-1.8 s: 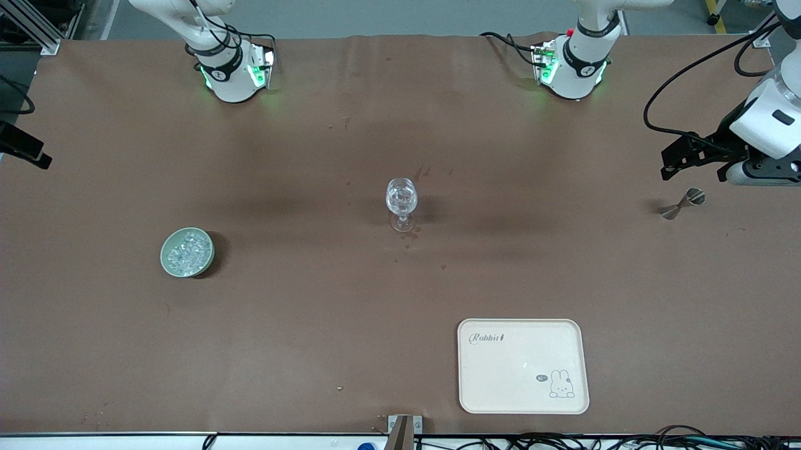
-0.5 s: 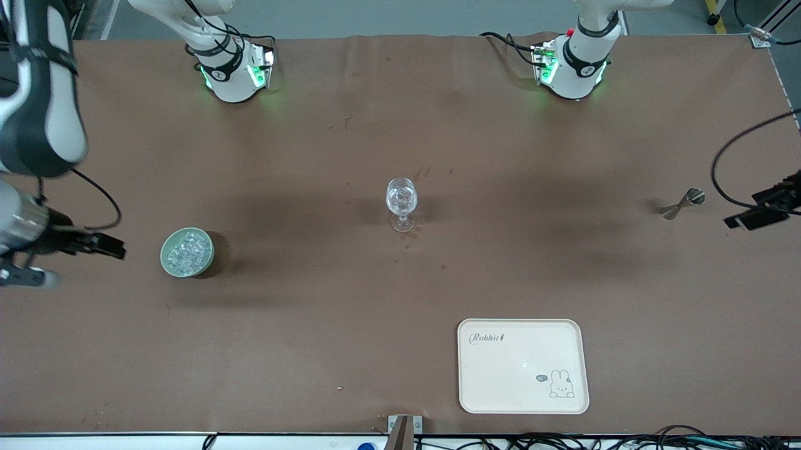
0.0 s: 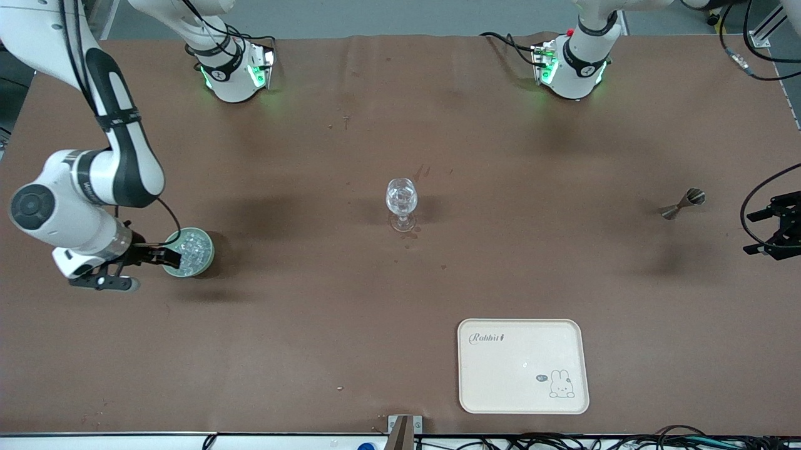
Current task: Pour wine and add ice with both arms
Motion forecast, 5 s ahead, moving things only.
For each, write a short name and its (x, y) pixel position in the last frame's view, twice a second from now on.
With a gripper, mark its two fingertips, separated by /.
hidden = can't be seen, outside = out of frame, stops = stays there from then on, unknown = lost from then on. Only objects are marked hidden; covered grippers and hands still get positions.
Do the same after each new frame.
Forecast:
metal jigger: (683, 204) (683, 204) (683, 204) (683, 204) (682, 206) (690, 205) (668, 210) (594, 208) (513, 199) (454, 189) (434, 196)
clear ice cube: (198, 248) (198, 248) (198, 248) (198, 248) (198, 247) (199, 246) (197, 246) (188, 246) (108, 233) (39, 191) (37, 169)
robot's left gripper: (747, 251)/(749, 220) (722, 247)/(721, 217) (694, 234)/(692, 206) (682, 225)/(678, 200) (676, 214)/(675, 207) (684, 212)/(682, 205) (668, 219)/(666, 211) (588, 216)/(587, 207) (506, 211)/(506, 202) (447, 199)/(448, 192) (436, 204)/(437, 197)
robot's right gripper: (142, 261)/(177, 264) (163, 253)/(194, 255) (171, 250)/(194, 251) (178, 247)/(199, 248) (181, 246)/(199, 246) (183, 246)/(199, 246) (186, 247)/(195, 248) (182, 247)/(190, 248) (98, 235)/(108, 236) (15, 188)/(27, 189) (36, 161)/(49, 163)

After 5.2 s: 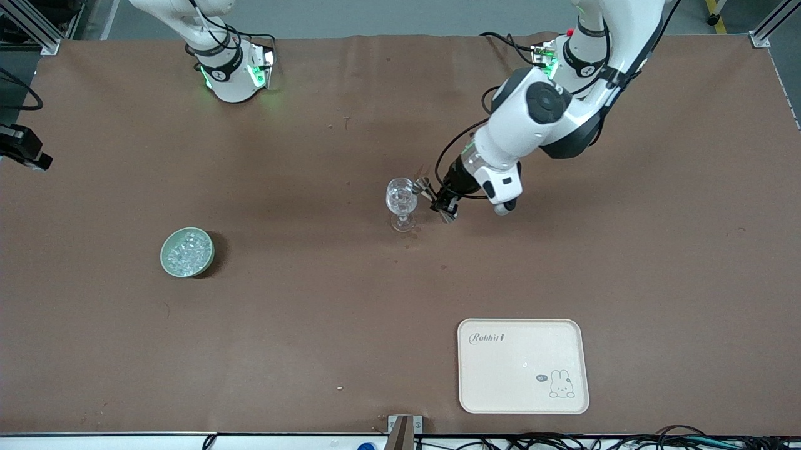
metal jigger: (433, 200) (431, 204) (431, 205) (433, 201) (433, 201) (433, 203) (440, 209) (462, 230) (498, 267) (523, 307) (548, 344)
clear ice cube: (45, 167) (44, 167) (44, 167) (44, 167) (45, 167) (45, 167) (66, 168) (148, 176) (291, 195) (386, 200) (408, 190)
robot's left gripper: (433, 208)/(435, 201) (423, 210)/(425, 203) (429, 209)/(433, 203) (434, 206)/(438, 201) (434, 204)/(438, 200) (436, 207)/(440, 202) (437, 208)/(440, 203) (463, 234)/(464, 226) (523, 273)/(523, 264) (531, 326)/(530, 317) (552, 354)/(548, 346)
robot's right gripper: (35, 162)/(49, 164) (34, 162)/(47, 164) (34, 162)/(48, 164) (35, 162)/(48, 164) (35, 162)/(49, 164) (36, 162)/(49, 164) (41, 162)/(54, 164) (142, 179)/(154, 180) (301, 197)/(312, 200) (381, 200)/(391, 202) (391, 185)/(400, 187)

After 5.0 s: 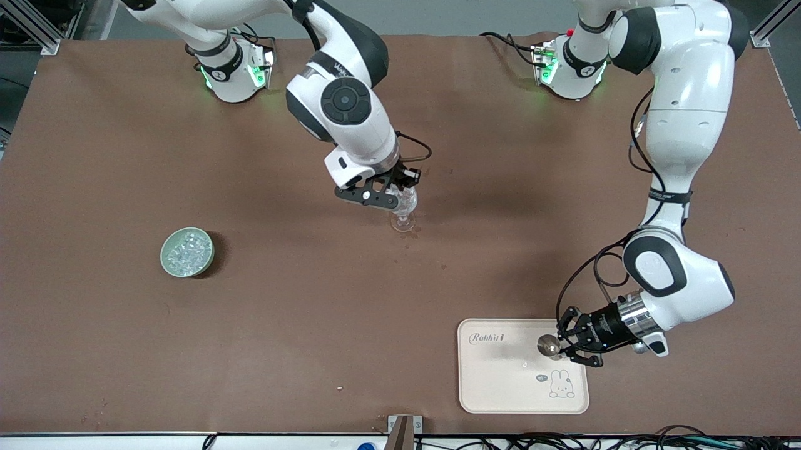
metal jigger: (548, 345) (545, 355) (548, 362) stops
robot's left gripper: (552, 355)/(548, 346) (543, 365)/(538, 356) (553, 373)/(542, 356) (574, 380)/(550, 347) (621, 359)/(608, 321) (670, 361)/(660, 322) (703, 324)/(727, 301) (727, 221)/(778, 221) (687, 165)/(740, 169) (662, 177)/(714, 181) (666, 179)/(719, 181)
robot's right gripper: (391, 185)/(401, 187) (394, 182)/(403, 183) (391, 186)/(401, 188) (391, 187)/(401, 189) (384, 188)/(405, 192) (362, 193)/(400, 200) (204, 226)/(249, 241) (79, 203)/(128, 216) outside/(45, 160) outside/(54, 160) (1, 152)/(55, 159)

